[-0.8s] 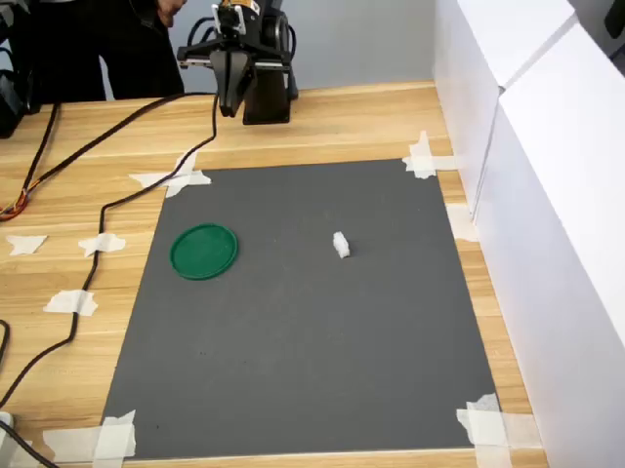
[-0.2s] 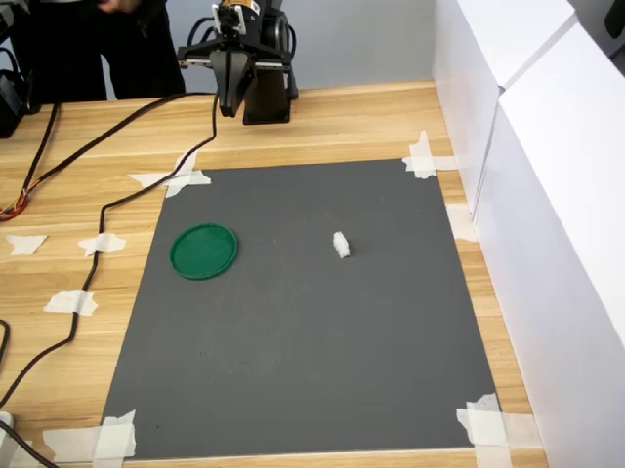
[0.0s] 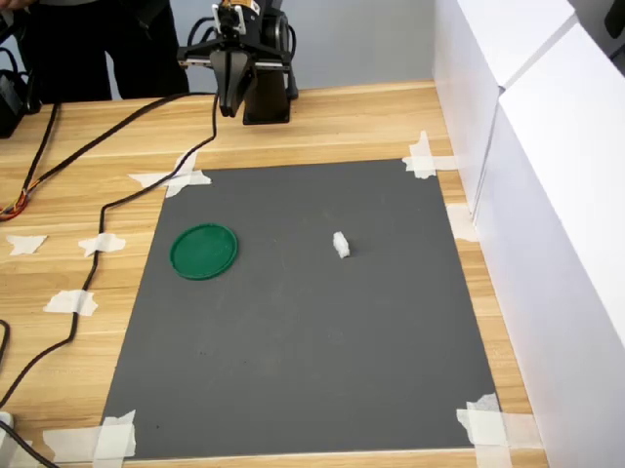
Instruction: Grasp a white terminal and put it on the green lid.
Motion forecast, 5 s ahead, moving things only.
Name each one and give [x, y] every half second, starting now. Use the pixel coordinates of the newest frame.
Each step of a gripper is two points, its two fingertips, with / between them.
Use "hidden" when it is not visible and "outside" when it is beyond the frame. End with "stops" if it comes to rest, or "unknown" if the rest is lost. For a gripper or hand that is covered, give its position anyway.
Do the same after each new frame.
gripper: [230, 112]/[230, 112] [230, 112]/[230, 112] [226, 109]/[226, 109] [220, 126]/[220, 126] [231, 164]/[231, 164] [246, 169]/[237, 173] [331, 162]/[300, 183] [351, 179]/[306, 208] [354, 195]/[311, 225] [356, 221]/[318, 253] [367, 231]/[323, 260]

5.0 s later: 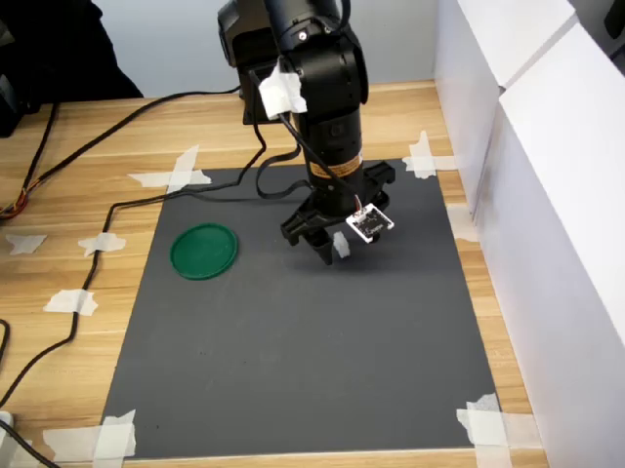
white terminal: [341, 245] [341, 245] [341, 245] [342, 245] [334, 240] [256, 221] [196, 221] [188, 237] [194, 237] stops
gripper: [367, 231]/[323, 260] [365, 232]/[319, 258] [363, 232]/[319, 257] [346, 242]/[336, 247] [342, 237]/[335, 240] [256, 217]/[247, 220] [186, 218]/[178, 219] [195, 234]/[182, 237] [212, 230]/[168, 241] [174, 163]/[166, 164] [175, 83]/[175, 83]

